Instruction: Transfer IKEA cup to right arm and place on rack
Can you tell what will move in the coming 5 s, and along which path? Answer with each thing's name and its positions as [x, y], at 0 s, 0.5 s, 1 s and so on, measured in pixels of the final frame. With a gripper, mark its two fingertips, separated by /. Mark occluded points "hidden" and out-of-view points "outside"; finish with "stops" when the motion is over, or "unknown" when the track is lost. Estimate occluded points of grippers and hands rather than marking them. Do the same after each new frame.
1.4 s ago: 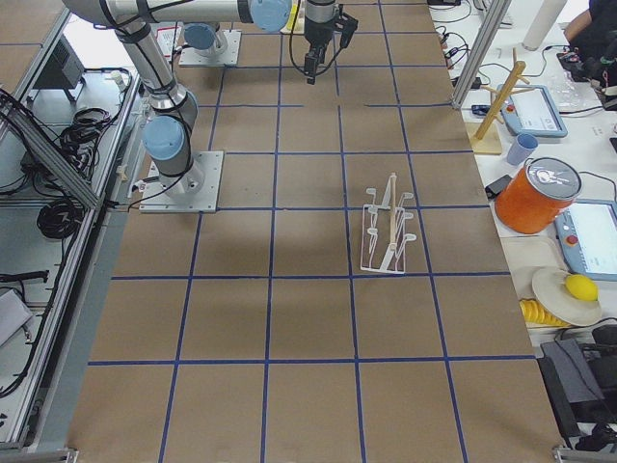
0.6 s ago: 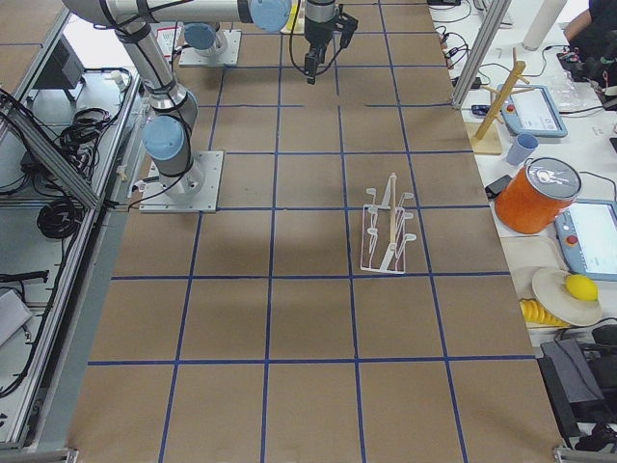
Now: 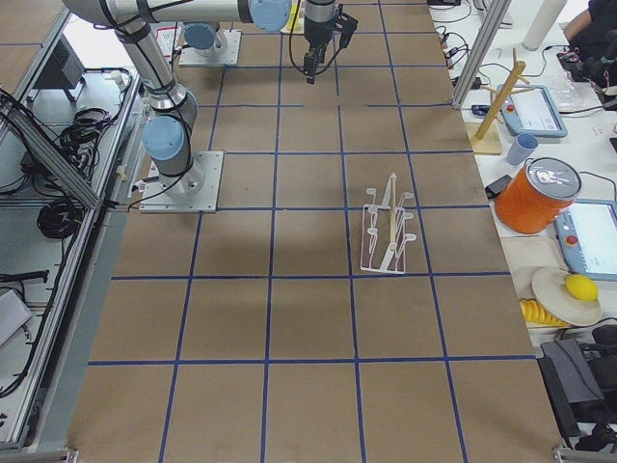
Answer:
robot's left gripper: outside outside outside outside outside/[322, 7] [322, 8]/[321, 16] [322, 10]/[320, 18] [321, 17]/[320, 20] [324, 12]/[324, 13] outside outside
robot's right gripper: [320, 65]/[310, 84] [320, 65]/[310, 84] [319, 62]/[309, 81] [318, 62]/[309, 81] [319, 62]/[309, 81] [319, 62]/[309, 81] [319, 62]/[309, 81] [319, 62]/[309, 81] [319, 57]/[310, 77] [325, 24]/[312, 49] outside/[313, 6]

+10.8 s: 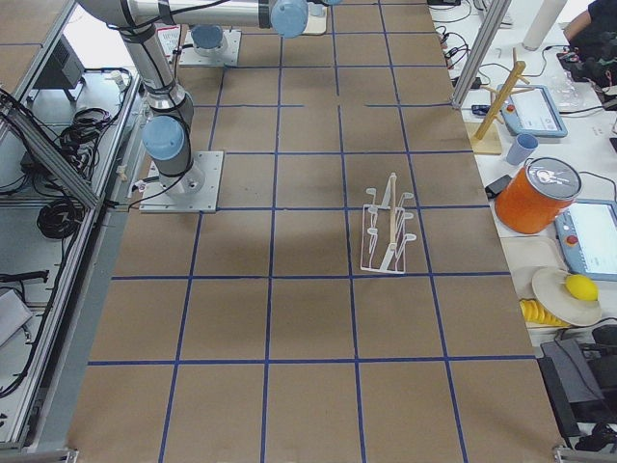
light blue cup: hidden hidden hidden [337, 34] [355, 67] [374, 101] [395, 128] [418, 151] [427, 168] [430, 182] [431, 191]
robot's right gripper: outside outside outside [334, 23]/[318, 34] [343, 58]/[333, 72] [366, 98]/[361, 111] [390, 125]/[386, 137] [412, 146]/[407, 159] [422, 171]/[416, 185] [425, 183]/[419, 197] [425, 187]/[419, 201]

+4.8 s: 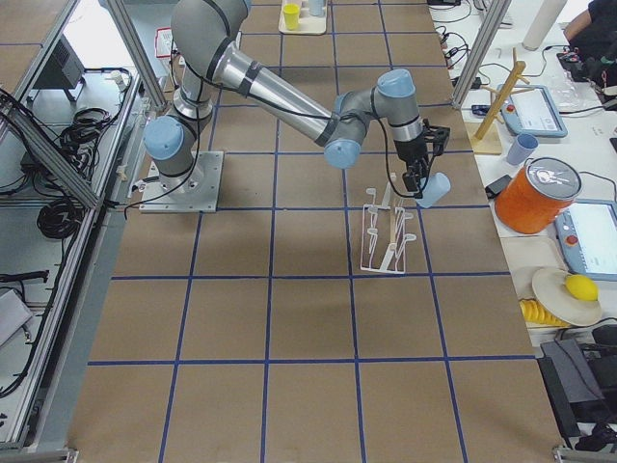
light blue cup: [432, 190] [430, 193] [429, 196] [426, 201] [423, 205] [422, 207] [425, 207] [429, 205] [435, 203] [448, 196] [453, 183]
robot's right gripper: [426, 185]/[420, 199] [424, 188]/[418, 202] [422, 191]/[416, 204] [420, 194]/[414, 207] [419, 195]/[413, 209] [419, 196]/[412, 210] [422, 195]/[416, 208] [427, 193]/[421, 206] [431, 191]/[425, 205] [442, 187]/[438, 200] [452, 172]/[450, 184]

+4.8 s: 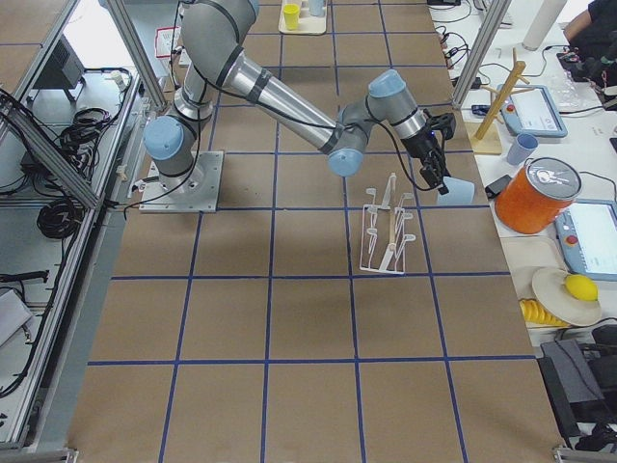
light blue cup: [455, 192] [452, 173] [425, 170] [409, 170] [398, 170] [394, 172] [393, 175] [391, 178] [390, 179] [385, 181] [377, 185]
robot's right gripper: [449, 181]/[446, 194] [447, 163]/[445, 173] [420, 162]/[416, 168] [397, 162]/[390, 167] [391, 162]/[384, 167] [390, 170]/[383, 175] [388, 171]/[380, 176] stops

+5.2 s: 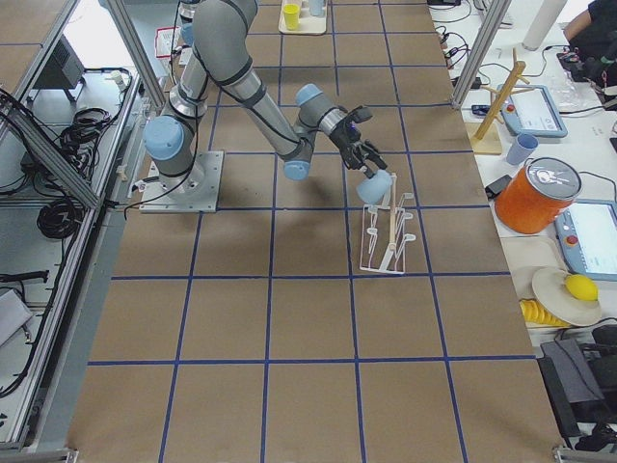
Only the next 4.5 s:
robot's right gripper: [386, 171]/[374, 178] [386, 169]/[374, 177] [390, 154]/[379, 161] [378, 124]/[370, 132] [362, 119]/[359, 130] [350, 105]/[348, 121] [331, 91]/[329, 111] [318, 78]/[317, 97] [313, 68]/[310, 88] [312, 71]/[309, 91]

